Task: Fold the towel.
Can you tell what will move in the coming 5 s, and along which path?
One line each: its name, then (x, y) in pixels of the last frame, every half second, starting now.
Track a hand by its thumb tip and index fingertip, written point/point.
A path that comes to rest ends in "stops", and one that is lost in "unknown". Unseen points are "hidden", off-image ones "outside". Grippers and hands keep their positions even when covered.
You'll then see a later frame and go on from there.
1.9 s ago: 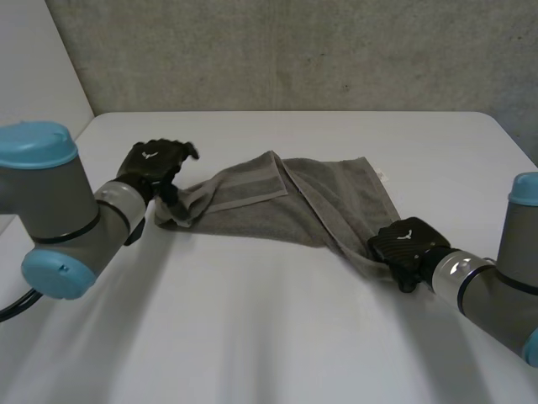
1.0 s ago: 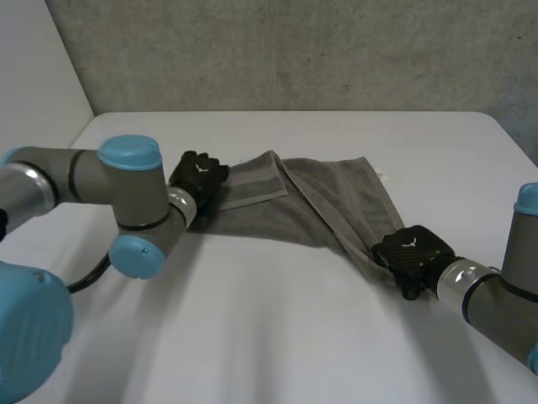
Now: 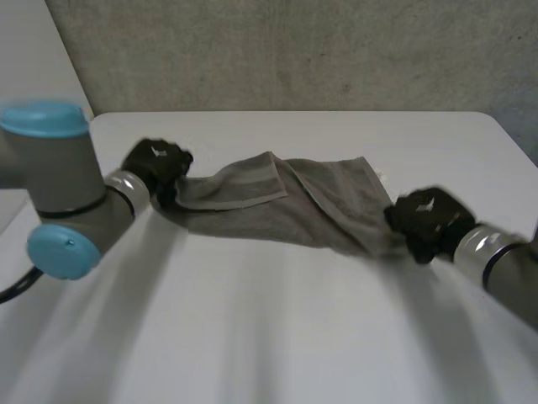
gray towel: (291, 205) (290, 215) (290, 225) (280, 167) (267, 221) (263, 257) (262, 272) (262, 272) (262, 272) (262, 272) (249, 248)
left hand: (169, 202)/(187, 173) (147, 179)/(162, 152) (125, 155)/(137, 130) (134, 144)/(141, 122) (88, 195)/(95, 169) (130, 261)/(152, 203) (207, 313)/(241, 250) (219, 288)/(242, 237) (218, 270)/(241, 222) (223, 262)/(243, 226) (201, 192)/(215, 162)
right hand: (420, 258)/(393, 226) (428, 211)/(403, 182) (436, 165)/(414, 137) (427, 164)/(406, 137) (454, 233)/(427, 206) (450, 267)/(422, 242) (437, 284)/(408, 258) (429, 293)/(398, 267) (426, 299)/(394, 272) (426, 300)/(393, 273) (438, 231)/(409, 205)

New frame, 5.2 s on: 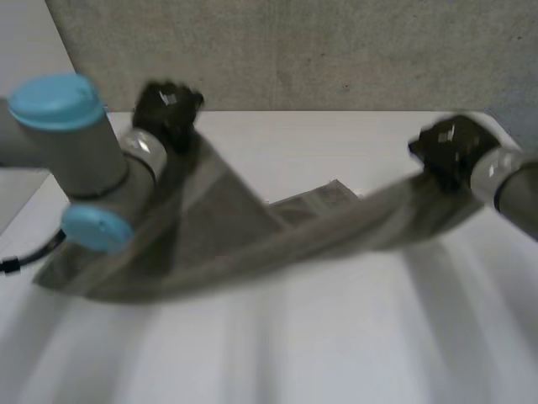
gray towel: (240, 231) (292, 155) (299, 190) (298, 209) (298, 224) (297, 218) (297, 215) (298, 219) stops
left hand: (185, 148)/(196, 118) (144, 100)/(154, 85) (107, 159)/(115, 141) (75, 163)/(82, 145) (107, 181)/(113, 162) (133, 177)/(138, 156) (149, 185)/(153, 133) (167, 228)/(177, 151) (175, 234)/(188, 152) (179, 210)/(190, 124) (185, 193)/(195, 105)
right hand: (446, 185)/(420, 160) (440, 134)/(416, 107) (457, 221)/(427, 187) (496, 222)/(462, 191) (458, 208)/(430, 183) (418, 188)/(398, 164) (416, 187)/(395, 141) (436, 234)/(413, 183) (400, 256)/(376, 214) (320, 247)/(294, 208) (275, 243)/(246, 203)

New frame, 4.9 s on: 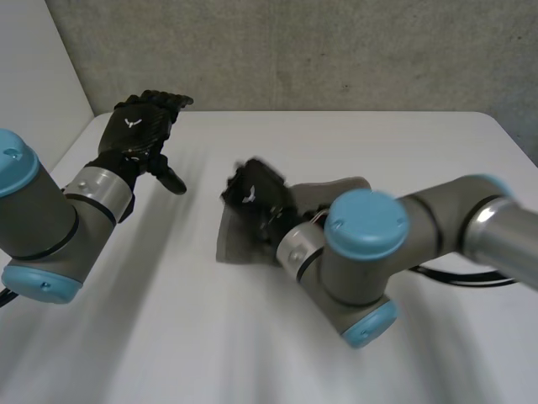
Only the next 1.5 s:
gray towel: (300, 222) (293, 226) (290, 226) (262, 223)
left hand: (182, 190)/(192, 102) (197, 206)/(210, 120) (204, 218)/(219, 133) (190, 196)/(198, 107)
right hand: (256, 240)/(228, 203) (352, 255)/(318, 203) (388, 268)/(365, 237) (287, 230)/(260, 195)

